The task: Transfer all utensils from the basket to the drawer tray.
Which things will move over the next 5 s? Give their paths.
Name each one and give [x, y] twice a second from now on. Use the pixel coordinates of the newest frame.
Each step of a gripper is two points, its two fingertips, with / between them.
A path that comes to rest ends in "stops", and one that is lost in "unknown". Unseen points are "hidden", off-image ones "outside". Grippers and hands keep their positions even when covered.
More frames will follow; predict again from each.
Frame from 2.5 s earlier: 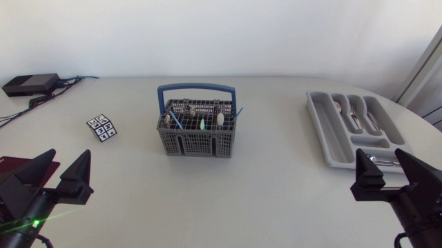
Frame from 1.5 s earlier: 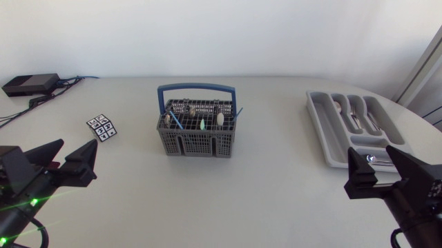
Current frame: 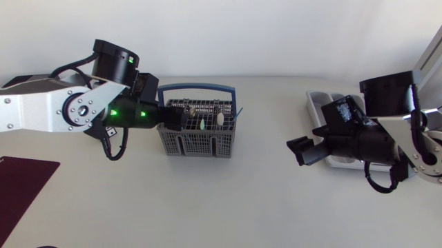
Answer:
blue straw: [182, 127] [183, 127] [184, 126] [185, 123] [197, 124] [208, 126] [218, 131] [220, 134] [251, 128] [299, 122] [338, 121]
robot's left gripper: [168, 116]/[189, 119] [180, 113]/[187, 115] [183, 113]/[184, 113] [179, 97]/[180, 97] [159, 42]/[160, 42] [205, 91]/[205, 91] [219, 95]/[219, 95] [219, 96]/[220, 96] [201, 32]/[215, 23] [214, 58]/[233, 59] [232, 93]/[249, 102]
robot's right gripper: [286, 146]/[313, 134] [283, 146]/[310, 134] [279, 148]/[306, 135] [277, 148]/[304, 133] [269, 152]/[295, 132] [233, 147]/[257, 122] [215, 153]/[231, 136] [222, 146]/[224, 144] [233, 160]/[234, 159] [319, 126]/[320, 126] [343, 128]/[343, 128]

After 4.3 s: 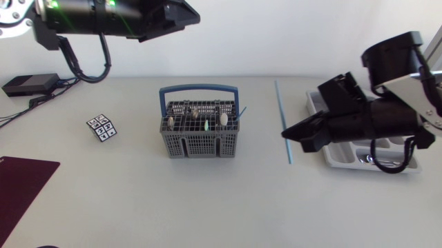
blue straw: [283, 122] [322, 121] [344, 124] [335, 139] [333, 143] stops
robot's left gripper: [186, 24]/[203, 17] [231, 83]/[249, 90] [233, 108]/[248, 118] [243, 104]/[255, 114] [241, 112]/[251, 122] [245, 111]/[250, 115] [248, 112]/[248, 112] [246, 117]/[251, 122] [246, 112]/[253, 119] [248, 107]/[253, 112] [250, 103]/[251, 103]
robot's right gripper: [280, 137]/[281, 137] [343, 127]/[344, 127] [340, 132]/[341, 132] [328, 131]/[346, 133] [323, 135]/[344, 137] [320, 139]/[341, 141] [318, 139]/[339, 140] [316, 140]/[336, 141] [315, 140]/[336, 140] stops

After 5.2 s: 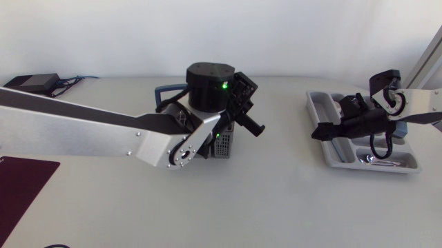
blue straw: hidden [230, 105] [241, 94] [242, 105] [242, 108] [249, 110] [282, 115] [316, 120] [335, 128] [334, 140] [334, 143]
robot's left gripper: [249, 88]/[249, 88] [246, 76]/[247, 76] [242, 58]/[243, 58] [243, 66]/[243, 66] [241, 65]/[242, 65] [241, 68]/[244, 67] [211, 30]/[226, 21] [187, 58]/[204, 60] [191, 97]/[207, 107] [187, 107]/[202, 119] [190, 119]/[203, 132]
robot's right gripper: [310, 138]/[331, 137] [304, 135]/[326, 131] [272, 131]/[291, 118] [237, 127]/[255, 113] [240, 120]/[244, 117] [242, 124]/[243, 124] [261, 138]/[262, 137] [327, 129]/[328, 129] [336, 137]/[337, 137] [328, 140]/[348, 140] [311, 133]/[335, 129]

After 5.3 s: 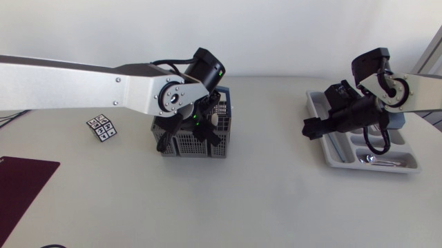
light green plastic spoon: hidden hidden hidden [200, 125] [213, 136] [226, 146] [234, 150] [237, 150] [237, 151] [236, 154] [291, 154]
robot's left gripper: [193, 118]/[203, 128] [195, 120]/[198, 122] [197, 112]/[197, 112] [195, 102]/[196, 102] [187, 85]/[188, 85] [217, 122]/[217, 122] [227, 128]/[227, 128] [228, 133]/[228, 133] [227, 134]/[228, 134] [225, 115]/[238, 119] [212, 78]/[231, 79]
robot's right gripper: [302, 135]/[327, 129] [301, 138]/[326, 131] [302, 138]/[327, 132] [305, 134]/[332, 127] [295, 132]/[321, 121] [262, 142]/[285, 120] [233, 160]/[252, 136] [232, 158]/[243, 144] [234, 154]/[235, 152] [233, 159]/[234, 158] [281, 157]/[282, 155]

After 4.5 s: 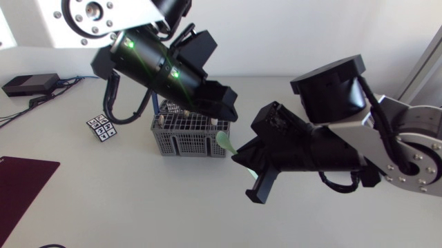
light green plastic spoon: [236, 154] [291, 154] [352, 151] [386, 149] [385, 159] [383, 161] stops
robot's left gripper: [225, 115]/[238, 119] [212, 78]/[231, 79] [208, 89]/[227, 92] [203, 99]/[221, 104] [201, 102]/[219, 107] [200, 108]/[218, 114] [195, 108]/[212, 115] [179, 113]/[195, 121] [174, 117]/[190, 126] [175, 125]/[189, 135] [175, 125]/[190, 135]
robot's right gripper: [233, 159]/[234, 158] [281, 157]/[282, 155] [344, 154]/[345, 153] [379, 153]/[379, 152] [383, 163]/[383, 161] [381, 155]/[382, 135] [297, 141]/[308, 119] [230, 125]/[247, 113] [213, 118]/[226, 114] [210, 118]/[216, 116] [212, 121]/[213, 121]

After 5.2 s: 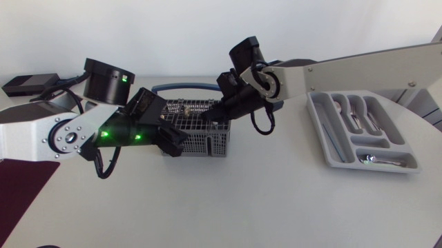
white plastic spoon: [214, 130] [213, 116] [270, 123] [327, 130] [384, 137] [382, 155] [383, 161] stops
robot's left gripper: [175, 126]/[189, 136] [175, 126]/[190, 136] [175, 126]/[189, 137] [172, 129]/[186, 139] [166, 128]/[181, 139] [155, 128]/[171, 139] [142, 124]/[158, 133] [137, 123]/[153, 132] [137, 124]/[153, 132] [135, 121]/[149, 129] [137, 124]/[150, 131]
robot's right gripper: [212, 119]/[212, 119] [210, 105]/[210, 105] [217, 88]/[218, 87] [304, 99]/[304, 99] [375, 129]/[375, 128] [383, 150]/[384, 149] [369, 158]/[391, 148] [343, 145]/[370, 130] [262, 120]/[289, 103] [196, 120]/[221, 107] [169, 122]/[189, 114]

